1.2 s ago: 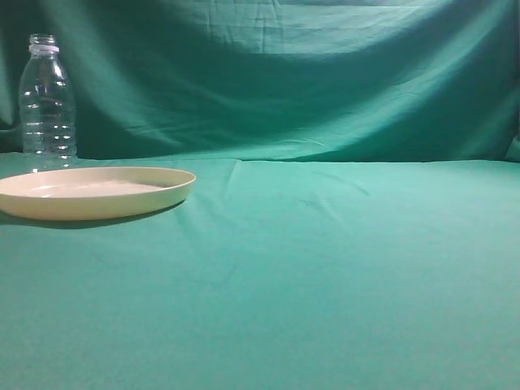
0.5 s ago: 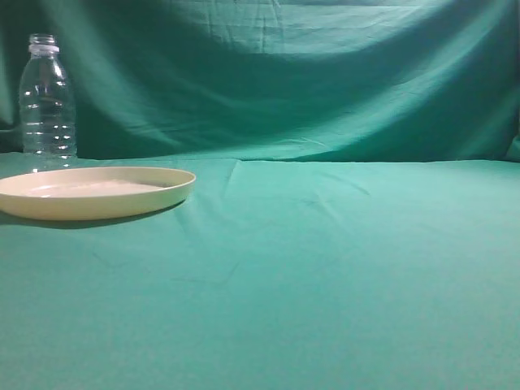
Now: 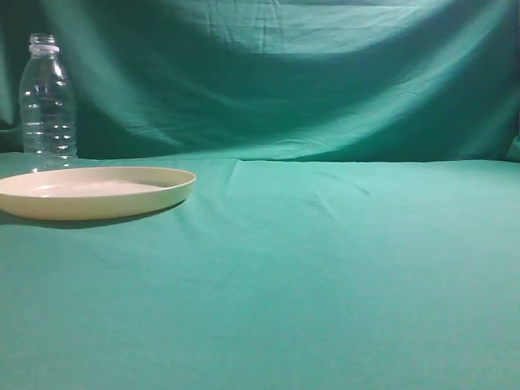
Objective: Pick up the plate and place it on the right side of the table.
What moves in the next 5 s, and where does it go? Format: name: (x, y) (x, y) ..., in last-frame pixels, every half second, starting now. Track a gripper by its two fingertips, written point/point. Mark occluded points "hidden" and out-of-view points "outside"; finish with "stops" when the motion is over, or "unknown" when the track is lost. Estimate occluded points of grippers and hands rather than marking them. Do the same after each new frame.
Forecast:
cream round plate: (93, 193) (93, 193) (93, 193) (93, 193) (93, 193) (93, 193) (99, 189) (155, 165) (341, 145) (479, 169) (494, 197)
black robot gripper: outside outside outside (257, 38)/(273, 45) (198, 103)/(243, 107) (153, 168)/(212, 171) (181, 179)/(203, 181) (232, 136)/(242, 129) (292, 98)/(301, 91) outside outside

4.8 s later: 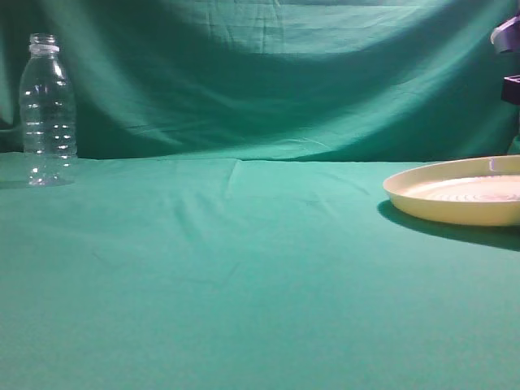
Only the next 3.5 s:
cream round plate: (490, 190) (497, 204) stops

